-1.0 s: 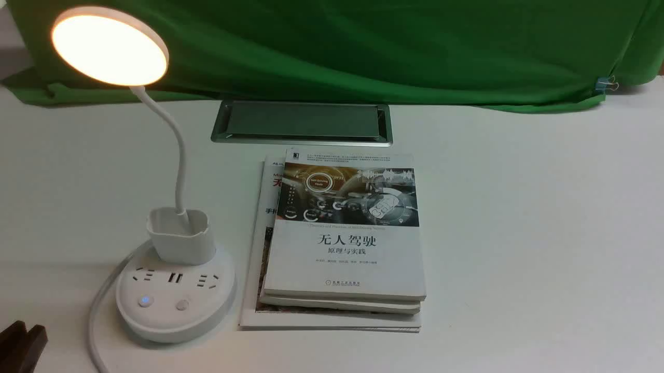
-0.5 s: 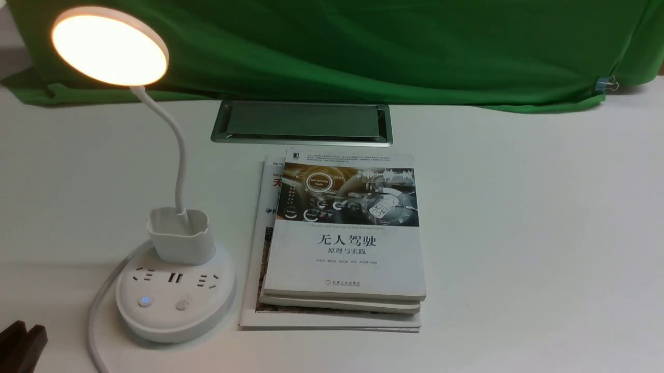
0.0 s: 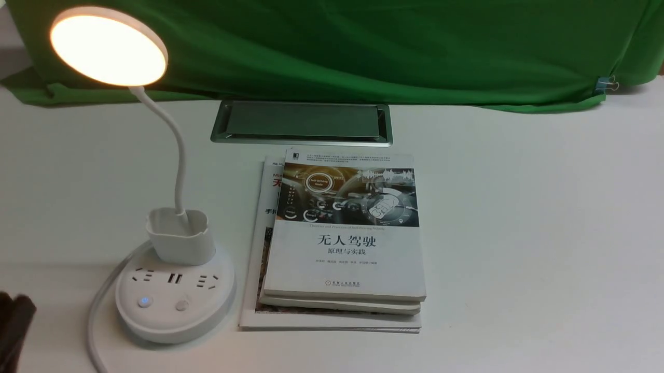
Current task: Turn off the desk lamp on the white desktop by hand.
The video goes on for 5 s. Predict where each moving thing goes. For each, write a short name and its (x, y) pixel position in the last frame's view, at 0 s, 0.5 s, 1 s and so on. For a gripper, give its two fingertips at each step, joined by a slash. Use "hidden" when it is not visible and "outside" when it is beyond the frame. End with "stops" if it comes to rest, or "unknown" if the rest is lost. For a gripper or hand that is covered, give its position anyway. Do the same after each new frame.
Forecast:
robot's left gripper: outside/(11, 306) outside (19, 188)/(33, 188) (119, 311)/(130, 313) (178, 275)/(179, 275) (187, 292)/(188, 292) (184, 305)/(185, 305) (187, 299)/(188, 299) (188, 298)/(189, 298) (190, 309)/(191, 309) (172, 255)/(172, 255)

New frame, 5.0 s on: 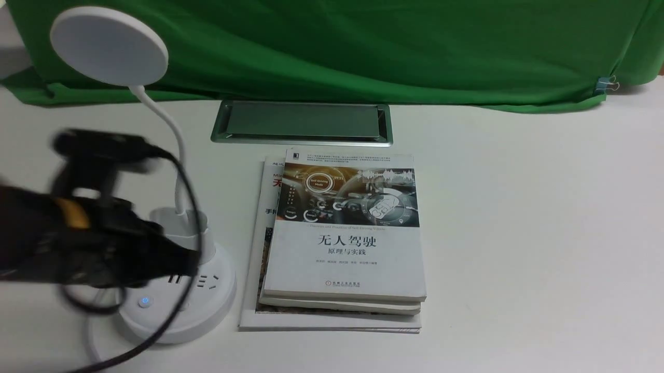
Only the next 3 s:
robot's left gripper: (172, 255)/(172, 255) (57, 219)/(58, 219) (29, 213)/(30, 213) (3, 253)/(4, 253) (33, 337)/(34, 337) stops

